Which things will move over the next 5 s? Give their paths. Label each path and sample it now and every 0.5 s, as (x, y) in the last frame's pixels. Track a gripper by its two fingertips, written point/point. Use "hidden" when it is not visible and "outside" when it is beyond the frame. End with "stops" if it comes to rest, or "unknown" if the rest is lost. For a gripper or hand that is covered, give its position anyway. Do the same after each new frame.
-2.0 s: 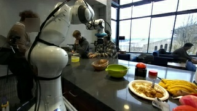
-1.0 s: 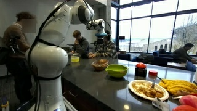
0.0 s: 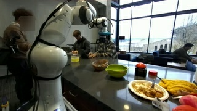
gripper: (105, 48)/(98, 48) (101, 53)/(94, 52) (100, 54)/(94, 53) (100, 54)/(94, 52) (102, 57)/(96, 54) (99, 60)/(94, 56) (101, 61)/(94, 59) (101, 62)/(94, 60) (102, 64)/(96, 62) stops

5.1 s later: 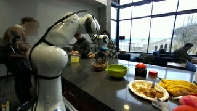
metal fork: (100, 64) (100, 64) (100, 64) (99, 64) (98, 59) (96, 55) (96, 52) (101, 52) (111, 52) (114, 54) (116, 55)
gripper: (102, 64)/(96, 62) (102, 66)/(95, 64) (100, 66)/(97, 65) (99, 64)/(99, 64) (100, 63)/(99, 63) (96, 54)/(95, 54) (95, 47)/(94, 46) (101, 43)/(100, 42) (110, 43)/(110, 43) (114, 47)/(113, 46) (117, 49)/(117, 49)

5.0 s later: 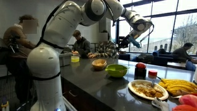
metal fork: (116, 55) (117, 56) (117, 58) (122, 61) (130, 64) (131, 60) (126, 56) (124, 55) (117, 54) (114, 54) (112, 53)
gripper: (117, 49)/(117, 49) (119, 53)/(118, 52) (118, 54)/(117, 53) (122, 54)/(121, 54) (128, 59)/(127, 59) (128, 53)/(128, 54) (126, 51)/(125, 52) (125, 50)/(124, 50) (120, 48)/(119, 48) (112, 49)/(112, 49) (111, 47)/(110, 47)

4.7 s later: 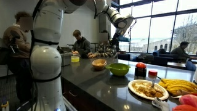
metal fork: (112, 53) (113, 53) (114, 55) (115, 56) (117, 57) (119, 58) (120, 59) (121, 59) (119, 61) (118, 63) (118, 64)
gripper: (110, 48)/(110, 48) (112, 47)/(112, 47) (114, 49)/(114, 49) (116, 52)/(116, 52) (118, 53)/(117, 53) (119, 55)/(118, 55) (121, 56)/(120, 56) (120, 54)/(119, 55) (118, 57)/(117, 57) (117, 58)/(116, 58) (118, 60)/(117, 60)

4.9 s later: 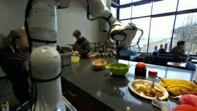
gripper: (118, 60)/(117, 60) (118, 61)/(117, 61) (116, 62)/(115, 62) (113, 61)/(113, 61) (118, 59)/(117, 59) (123, 62)/(122, 62) (123, 60)/(122, 61) (126, 56)/(121, 57) (124, 55)/(118, 56) (123, 57)/(117, 58) (119, 55)/(113, 56)

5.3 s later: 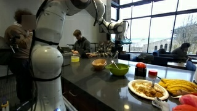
gripper: (119, 56)/(113, 57) (119, 57)/(113, 58) (120, 58)/(115, 59) (117, 59)/(112, 59) (115, 59)/(110, 59) (115, 61)/(110, 60) (115, 61)/(110, 61) (115, 63)/(110, 62) (114, 62)/(110, 62) (112, 63)/(111, 63) (112, 62)/(112, 62)

